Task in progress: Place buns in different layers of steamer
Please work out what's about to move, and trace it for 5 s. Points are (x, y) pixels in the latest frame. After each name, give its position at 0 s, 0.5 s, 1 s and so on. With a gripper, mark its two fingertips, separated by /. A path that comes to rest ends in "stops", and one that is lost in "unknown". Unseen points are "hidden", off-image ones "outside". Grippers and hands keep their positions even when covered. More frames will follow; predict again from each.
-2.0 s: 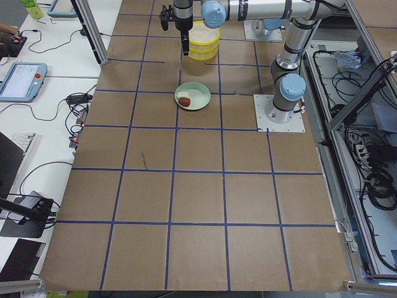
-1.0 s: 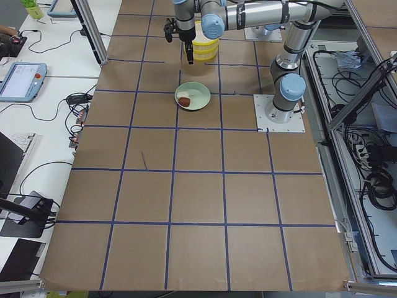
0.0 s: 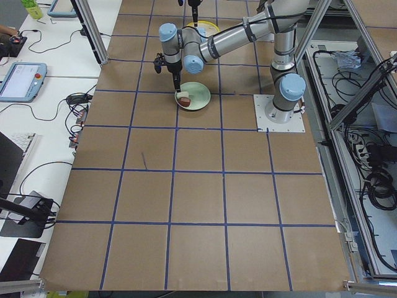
white bun: (182, 95) (182, 95) (182, 95) (182, 95) (182, 95) (182, 95) (182, 94) (182, 84) (187, 61) (192, 38) (196, 39)
yellow steamer layer: (202, 35) (202, 35) (202, 35) (201, 34) (200, 32) (200, 24) (201, 14) (201, 11) (201, 11) (202, 11) hidden
robot's left gripper: (179, 92)/(179, 81) (181, 100)/(181, 89) (180, 99)/(180, 88) (181, 98)/(180, 87) (182, 95)/(182, 87) (182, 95)/(182, 92) (181, 94)/(181, 94) (180, 85)/(180, 85) (184, 62)/(184, 62) (190, 34)/(190, 34) (196, 33)/(195, 31)
robot's right gripper: (196, 27)/(196, 20) (197, 27)/(196, 20) (198, 26)/(198, 24) (198, 25)/(198, 24) (198, 24)/(198, 23) (197, 13)/(197, 12) (197, 3)/(197, 2) (196, 0)/outside stops

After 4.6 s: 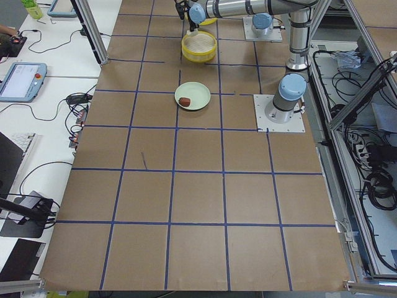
white bun: (193, 33) (196, 41) (200, 48) hidden hidden hidden hidden hidden hidden hidden hidden
brown bun: (184, 102) (184, 102) (184, 102) (184, 102) (184, 102) (184, 102) (184, 102) (183, 98) (182, 88) (184, 56) (186, 38)
yellow steamer layer: (202, 11) hidden hidden hidden (199, 32) (199, 34) stops
robot's left gripper: (192, 31)/(192, 31) (197, 34)/(195, 30) (188, 47)/(186, 36) (179, 78)/(180, 67) (183, 95)/(184, 85) (185, 100)/(186, 90) (184, 104)/(184, 94) (185, 103)/(185, 99) (182, 92)/(182, 90) (183, 55)/(183, 54) (186, 37)/(186, 36)
robot's right gripper: outside outside outside (193, 10)/(193, 9) (193, 22)/(193, 21) (194, 25)/(193, 24) stops

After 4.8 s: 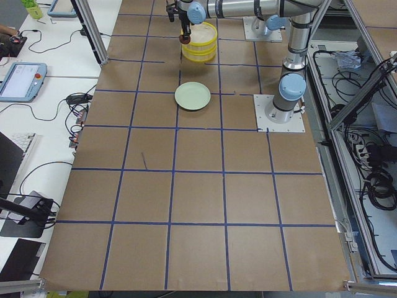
brown bun: (185, 39) (187, 36) (189, 33) (191, 31) (195, 34) (198, 37) stops
robot's left gripper: (185, 40)/(185, 39) (187, 37)/(186, 36) (188, 37)/(187, 36) (192, 30)/(191, 29) (195, 27)/(193, 24) (195, 29)/(191, 18) (190, 35)/(187, 23) (176, 51)/(177, 39) (182, 58)/(182, 44) (184, 56)/(183, 42) (185, 56)/(184, 42)
robot's right gripper: (193, 26)/(193, 25) (194, 26)/(193, 25) (195, 25)/(194, 24) (191, 20)/(189, 13) outside outside outside outside outside stops

